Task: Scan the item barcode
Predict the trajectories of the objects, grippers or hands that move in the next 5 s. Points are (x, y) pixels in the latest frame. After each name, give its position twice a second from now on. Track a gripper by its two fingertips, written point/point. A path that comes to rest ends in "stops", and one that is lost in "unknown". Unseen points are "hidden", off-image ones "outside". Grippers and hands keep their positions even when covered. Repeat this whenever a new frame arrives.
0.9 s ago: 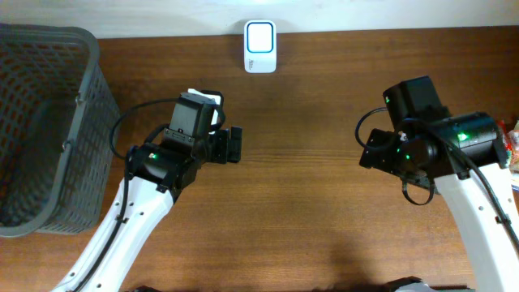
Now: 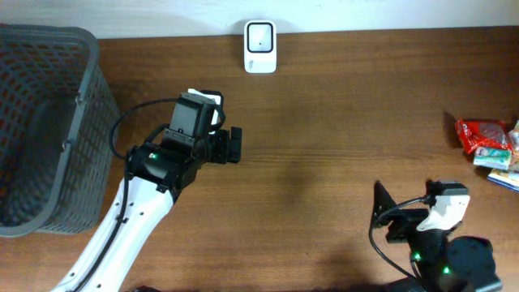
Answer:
robot's left gripper: (194, 133)/(236, 137) (194, 132)/(236, 137) (194, 132)/(236, 137) (194, 132)/(236, 137) (194, 132)/(236, 137) (191, 140)/(234, 144) (176, 161)/(215, 173) (159, 181)/(200, 192) (135, 185)/(179, 185) (131, 186)/(175, 184) (131, 186)/(175, 184)
robot's right gripper: (378, 181)/(425, 179) (367, 174)/(413, 168) (367, 170)/(415, 162) (356, 180)/(398, 173) stops

